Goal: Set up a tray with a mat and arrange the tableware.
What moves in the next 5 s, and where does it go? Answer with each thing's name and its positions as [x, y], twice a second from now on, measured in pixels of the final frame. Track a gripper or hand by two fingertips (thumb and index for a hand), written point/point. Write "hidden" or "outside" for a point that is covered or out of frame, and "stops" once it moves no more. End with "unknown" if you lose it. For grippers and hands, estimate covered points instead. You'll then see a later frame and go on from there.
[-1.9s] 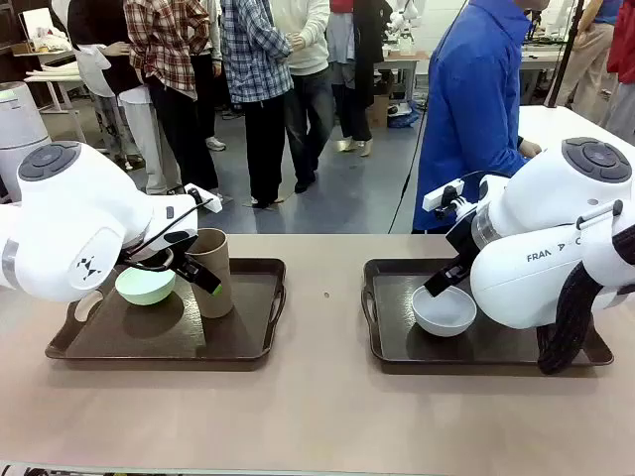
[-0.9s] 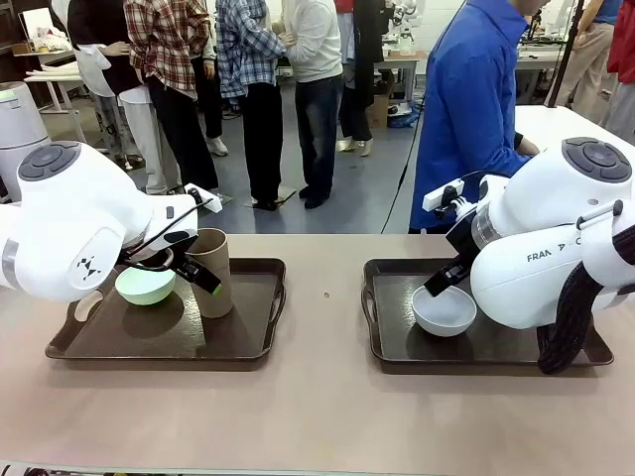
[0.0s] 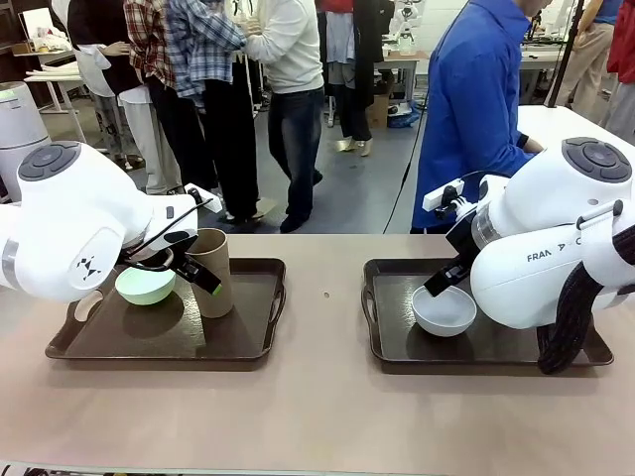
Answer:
brown cup: [210, 274] [220, 276] [225, 277] stops
light teal cloth mat: hidden hidden hidden hidden hidden [566, 133] [550, 140] [531, 145] [501, 150] [430, 167] [370, 171]
hand on the left: outside outside outside outside [564, 158]/[568, 165] [566, 137]/[561, 146] [551, 131]/[547, 140] [530, 133]/[529, 145] [495, 138]/[492, 152] [415, 150]/[404, 164] [356, 151]/[357, 153]
hand on the right: [544, 151]/[548, 159] [542, 148]/[547, 157] [543, 148]/[548, 157] [546, 152]/[552, 159] [548, 150]/[556, 156] [548, 128]/[558, 133] [537, 121]/[546, 128] [523, 125]/[531, 132] [496, 136]/[505, 138] [436, 153]/[446, 157] [388, 160]/[397, 167]
robot's left gripper: [216, 290]/[185, 270] [217, 290]/[186, 270] [219, 280]/[188, 260] [154, 286]/[120, 265] [103, 205]/[94, 203] [48, 229]/[72, 244] [90, 278]/[103, 299] [53, 262]/[65, 280] stops
robot's right gripper: [464, 269]/[430, 291] [463, 271]/[429, 293] [467, 270]/[428, 285] [510, 260]/[465, 267] [592, 186]/[585, 165] outside outside outside stops

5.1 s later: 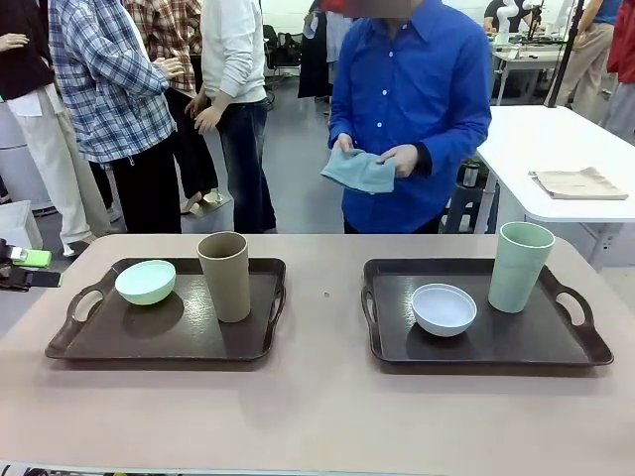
light teal cloth mat: [359, 171] [325, 168] [270, 163] [238, 169] [222, 184] [212, 195] [210, 197] [200, 202] [189, 203] [192, 201] [207, 196]
hand on the left: [346, 151]/[350, 150] [319, 152]/[323, 150] [263, 148]/[270, 146] [227, 155]/[234, 153] [203, 170]/[209, 165] [186, 182]/[190, 177] [174, 185]/[179, 180] [161, 189]/[166, 185] [150, 188]/[155, 185] [152, 186]/[157, 183] [167, 181]/[171, 180]
hand on the right: [379, 161]/[388, 169] [344, 162]/[352, 170] [293, 154]/[296, 162] [263, 161]/[266, 169] [247, 177]/[254, 184] [238, 188]/[247, 192] [239, 187]/[247, 192] [230, 189]/[239, 196] [219, 190]/[229, 197] [222, 187]/[232, 195] [240, 181]/[248, 191]

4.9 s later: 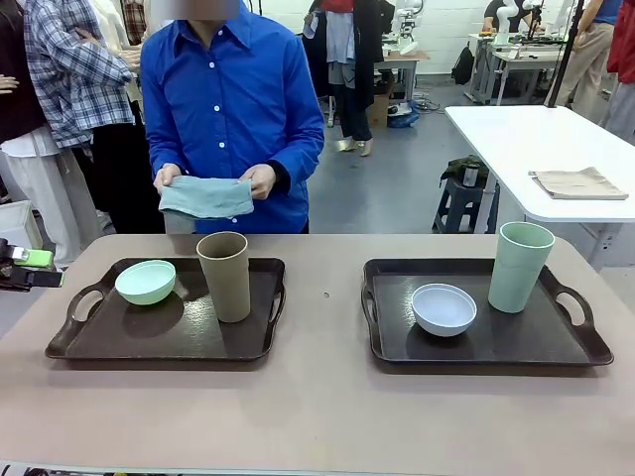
light teal cloth mat: [206, 197] [211, 192] [206, 183] [211, 174] [217, 174] [223, 181] [228, 186] [228, 185] [231, 186] [229, 194] [227, 201]
hand on the left: [166, 184]/[172, 181] [173, 166]/[169, 174] [192, 134]/[195, 142] [197, 137]/[198, 145] [201, 139]/[203, 149] [205, 139]/[208, 154] [207, 139]/[210, 158] [209, 139]/[205, 161] [205, 142]/[205, 162] [208, 146]/[206, 162] [209, 150]/[204, 162]
hand on the right: [239, 180]/[247, 189] [241, 182]/[250, 196] [239, 192]/[238, 211] [233, 168]/[233, 180] [225, 155]/[229, 163] [218, 148]/[225, 155] [212, 142]/[222, 148] [215, 144]/[222, 150] [215, 146]/[221, 151] [211, 150]/[218, 159] [212, 153]/[220, 167]
robot's left gripper: [52, 262]/[63, 281] [45, 270]/[50, 283] [26, 234]/[13, 244] [19, 190]/outside [42, 177]/outside [41, 176]/outside [61, 181]/[13, 188] [86, 200]/[41, 206] [106, 213]/[65, 223] [108, 213]/[67, 224] [124, 228]/[84, 235]
robot's right gripper: outside outside [616, 242]/[599, 234] [486, 211]/[460, 219] [411, 241]/[388, 248] [411, 238]/[387, 244] [388, 233]/[371, 246] [320, 223]/[320, 246] [302, 237]/[306, 257] [302, 237]/[306, 257] [279, 262]/[290, 286]

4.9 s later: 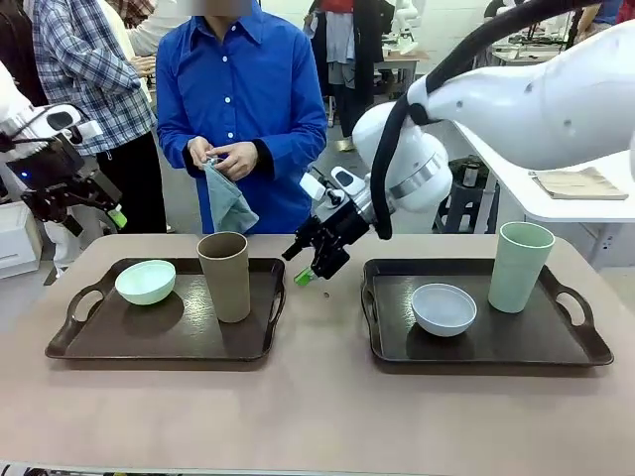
brown cup: [226, 277] [226, 277] [226, 277] [226, 277] [225, 277] [224, 277] [222, 273] [220, 264] [217, 256] [198, 236] [190, 228]
light green bowl: [145, 282] [145, 282] [145, 282] [145, 282] [145, 282] [145, 282] [144, 280] [142, 275] [140, 271] [108, 234] [93, 218]
light teal cloth mat: [227, 201] [227, 197] [227, 193] [227, 189] [223, 185] [218, 181] [218, 179] [224, 180] [231, 180] [213, 163] [202, 151]
hand on the left: [212, 150]/[206, 162] [196, 153]/[196, 165] [181, 156]/[186, 168] [165, 160]/[176, 172] [178, 140]/[184, 151] [191, 121]/[192, 131] [200, 111]/[199, 121] [205, 117]/[205, 126] [209, 122]/[211, 132] [164, 110]/[166, 118] [128, 94]/[128, 102]
hand on the right: [207, 153]/[215, 167] [229, 155]/[237, 167] [251, 158]/[259, 167] [273, 161]/[281, 168] [259, 153]/[265, 160] [245, 145]/[249, 152] [232, 138]/[236, 145] [223, 130]/[226, 137] [214, 122]/[216, 129] [255, 108]/[255, 117] outside
robot's left gripper: [121, 226]/[81, 234] [127, 239]/[88, 244] [134, 257]/[95, 261] [149, 268]/[111, 271] [150, 277]/[112, 280] [140, 286]/[116, 287] [131, 291]/[124, 291] [125, 287]/[123, 287] [122, 280]/[120, 281] [85, 231]/[83, 231] [71, 225]/[69, 225]
robot's right gripper: [284, 260]/[296, 284] [257, 256]/[261, 280] [241, 268]/[245, 292] [233, 273]/[238, 297] [225, 274]/[230, 298] [218, 288]/[219, 294] [219, 284]/[222, 296] [220, 281]/[224, 296] [216, 265]/[222, 287] [196, 230]/[202, 259] [191, 230]/[198, 262]

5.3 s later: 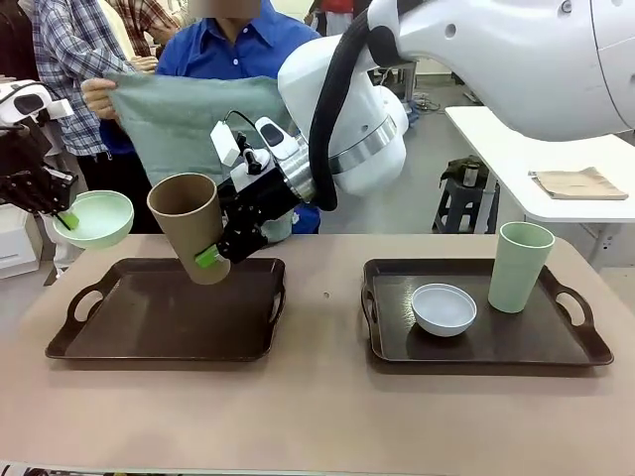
brown cup: [190, 228] [190, 228] [190, 228] [190, 228] [190, 228] [190, 228] [190, 228] [196, 230] [212, 236] [228, 242] [224, 253]
light green bowl: [93, 219] [93, 219] [93, 219] [93, 219] [93, 219] [93, 219] [93, 219] [95, 224] [104, 242] [118, 271] [135, 279]
light teal cloth mat: [201, 149] [189, 246] [167, 283] [164, 315] [165, 322] stops
hand on the left: [115, 84]/[113, 93] [79, 196]/[73, 208] [35, 285]/[24, 298] [64, 298]/[55, 323] [126, 248]/[115, 259] [124, 246]/[119, 256] [146, 218]/[140, 228] outside outside [195, 232]/[187, 240] outside
hand on the right: outside [275, 233]/[271, 244] [268, 289]/[264, 307] [264, 297]/[272, 322] [282, 252]/[293, 271] [284, 250]/[292, 259] [308, 228]/[315, 236] [329, 232]/[336, 241] [326, 231]/[332, 241] outside outside
robot's left gripper: [72, 226]/[70, 226] [72, 226]/[70, 226] [72, 226]/[70, 226] [72, 225]/[70, 226] [72, 225]/[70, 226] [72, 225]/[70, 226] [72, 225]/[70, 226] [72, 225]/[70, 226] [84, 256]/[81, 256] [96, 281]/[94, 281] [115, 284]/[113, 284]
robot's right gripper: [192, 230]/[198, 262] [192, 230]/[198, 262] [192, 230]/[198, 262] [192, 230]/[198, 262] [192, 230]/[198, 262] [192, 230]/[198, 262] [192, 230]/[198, 262] [193, 231]/[199, 263] [216, 235]/[221, 263] [226, 239]/[228, 260] [219, 257]/[220, 279]

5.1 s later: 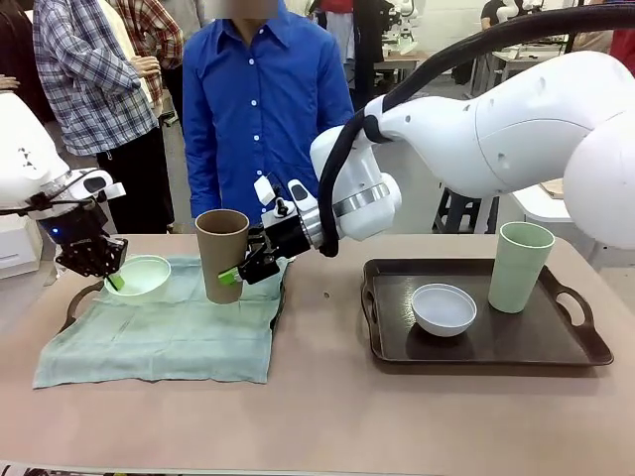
brown cup: [222, 256] [225, 263] [228, 270] [228, 272] [231, 273] [236, 274] stops
light green bowl: [138, 280] [141, 286] [143, 292] [145, 297] stops
hand on the left: outside outside outside outside outside outside [507, 185]/[506, 194] [537, 184]/[538, 194] [567, 182]/[569, 194] [588, 179]/[592, 191] [580, 174]/[581, 182]
hand on the right: outside outside outside outside outside outside [496, 149]/[493, 159] [521, 154]/[521, 161] [545, 159]/[550, 164] [564, 161]/[572, 165] [561, 157]/[569, 162]
robot's left gripper: [118, 287]/[116, 287] [123, 297]/[121, 297] [125, 299]/[123, 299] [138, 300]/[111, 304] [135, 297]/[107, 300] [125, 285]/[88, 290] [119, 275]/[81, 277] [111, 261]/[71, 251] [129, 231]/[85, 219] [121, 231]/[75, 222] [114, 236]/[68, 228]
robot's right gripper: [218, 258]/[220, 280] [223, 266]/[224, 288] [226, 274]/[227, 296] [228, 273]/[229, 298] [241, 281]/[234, 301] [277, 266]/[263, 286] [318, 263]/[290, 276] [345, 238]/[296, 242] [399, 209]/[334, 219] [444, 194]/[380, 201] [452, 192]/[389, 198]

